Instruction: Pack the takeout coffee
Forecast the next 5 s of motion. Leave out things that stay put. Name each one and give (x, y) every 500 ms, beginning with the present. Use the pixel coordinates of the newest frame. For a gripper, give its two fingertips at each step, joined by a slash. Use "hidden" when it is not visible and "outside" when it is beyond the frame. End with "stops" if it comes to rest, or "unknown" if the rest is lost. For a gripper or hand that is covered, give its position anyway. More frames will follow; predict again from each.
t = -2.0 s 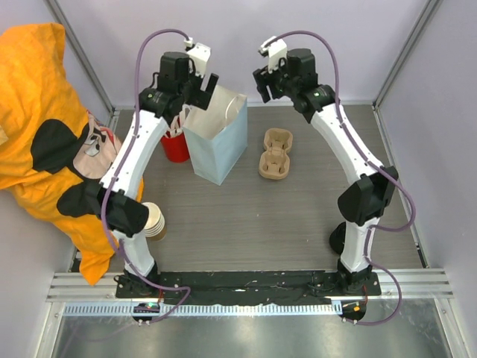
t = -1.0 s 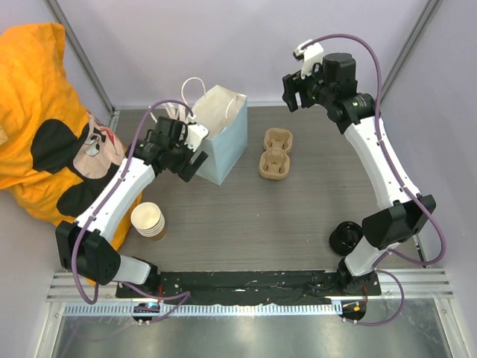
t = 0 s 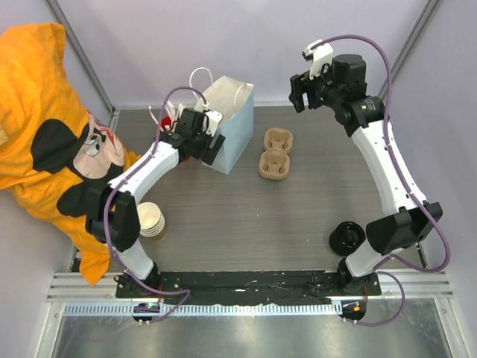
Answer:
light blue paper bag: (226, 125) (233, 110) (234, 106) stops
robot's left gripper: (192, 146)/(212, 157) (204, 128)/(224, 138) (206, 125)/(228, 136) (186, 132)/(211, 147) (152, 159)/(176, 181) (148, 191)/(162, 214) (152, 222)/(159, 234) (149, 226)/(156, 236) (148, 222)/(155, 232) (151, 222)/(155, 229) (152, 222)/(153, 223)
robot's right gripper: (292, 97)/(313, 86) (293, 97)/(315, 86) (295, 97)/(319, 85) (315, 139)/(339, 120) (339, 195)/(358, 172) (336, 199)/(353, 175) (332, 198)/(349, 174) (331, 197)/(347, 174) stops

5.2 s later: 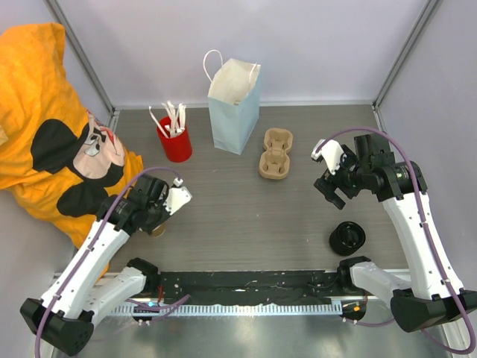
brown paper cup: hidden hidden hidden (193, 175) hidden hidden (244, 200) stops
robot's left gripper: (151, 220)/(152, 222) (148, 213)/(149, 214) (145, 195)/(146, 196) (190, 175)/(190, 176) (236, 192)/(236, 193) (245, 201)/(245, 202) (246, 206)/(246, 208) (246, 196)/(251, 216) (236, 165)/(248, 192) (217, 156)/(234, 182) (217, 156)/(233, 182)
robot's right gripper: (328, 197)/(344, 175) (328, 197)/(344, 175) (328, 197)/(344, 174) (336, 170)/(361, 150) (353, 164)/(383, 149) (366, 181)/(397, 167) (360, 199)/(386, 181) (353, 223)/(372, 204) (349, 226)/(363, 212) (349, 226)/(358, 217) (351, 227)/(353, 225)

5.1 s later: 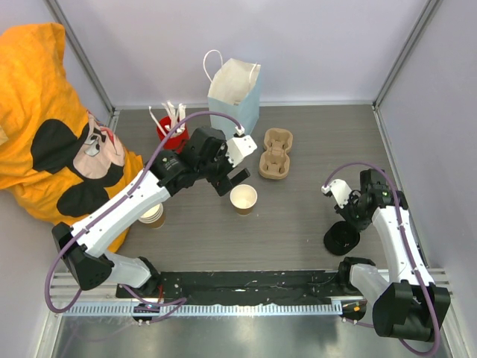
black cup lid: (344, 235) (344, 235) (344, 233) (345, 223) (338, 198) (318, 184) (301, 185) (298, 183) stops
robot's left gripper: (217, 156)/(233, 182) (217, 157)/(234, 182) (217, 156)/(233, 182) (218, 157)/(234, 182) (211, 143)/(224, 172) (249, 141)/(246, 172) (286, 158)/(274, 185) (294, 169)/(283, 191) (296, 175)/(288, 191) (295, 176)/(290, 185) (294, 175)/(289, 183)
robot's right gripper: (351, 226)/(353, 225) (350, 227)/(354, 223) (350, 225)/(352, 224) (353, 214)/(353, 214) (345, 191)/(346, 191) (323, 168)/(323, 167) (302, 176)/(303, 175) (297, 173)/(297, 172) stops

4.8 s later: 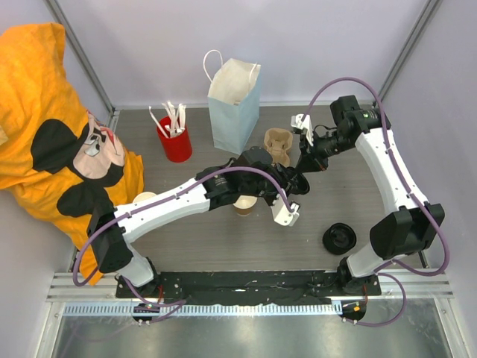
black cup lid: (297, 181) (298, 181) hidden hidden (271, 160) (271, 160) (272, 160) (272, 163) (270, 163) (268, 166) (268, 167)
robot's left gripper: (295, 175)/(289, 184) (293, 176)/(289, 182) (282, 165)/(281, 173) (255, 153)/(259, 159) (261, 166)/(265, 168) (266, 163)/(270, 165) (268, 163)/(271, 164) (268, 166)/(272, 167) (266, 166)/(269, 167) stops
robot's right gripper: (295, 171)/(295, 170) (296, 174)/(296, 170) (309, 152)/(323, 132) (308, 137)/(325, 118) (287, 149)/(294, 133) (283, 154)/(287, 140) (279, 158)/(281, 146) (276, 154)/(279, 144) (274, 158)/(275, 150) (272, 158)/(273, 152) (271, 155)/(271, 154)

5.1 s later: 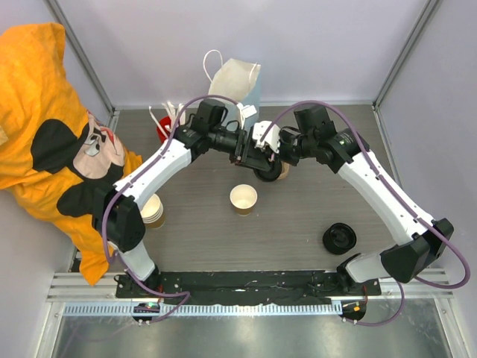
black cup lid: (268, 167) (269, 166) (260, 178) (248, 190) (242, 193) (244, 194) stops
robot's left gripper: (262, 168)/(269, 167) (235, 151)/(248, 154) (204, 169)/(221, 183) (201, 189)/(216, 203) (206, 192)/(222, 202) (208, 188)/(224, 198) stops
robot's right gripper: (271, 156)/(271, 154) (272, 155)/(273, 153) (262, 171)/(262, 170) (251, 180)/(251, 179) (246, 182)/(246, 181) (247, 185)/(248, 184) stops

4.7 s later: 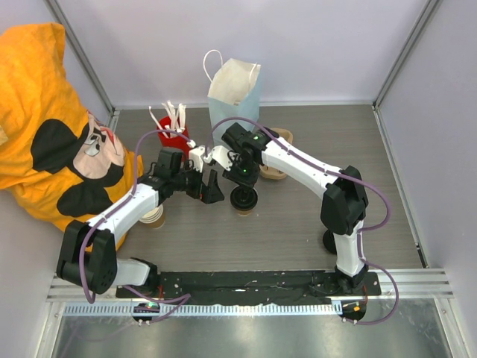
robot's left gripper: (207, 188)/(224, 197) (207, 188)/(224, 197) (207, 188)/(223, 197) (207, 188)/(223, 197) (208, 186)/(224, 195) (211, 183)/(227, 193) (219, 187)/(235, 196) (222, 186)/(238, 194) (223, 186)/(239, 194) (224, 184)/(240, 191) (228, 180)/(243, 186)
robot's right gripper: (246, 189)/(248, 184) (247, 188)/(249, 182) (247, 187)/(249, 180) (247, 188)/(250, 179) (247, 187)/(250, 177) (248, 181)/(252, 171) (269, 182)/(273, 176) (265, 197)/(269, 191) (264, 197)/(268, 192) (260, 193)/(265, 190) (260, 193)/(265, 192)

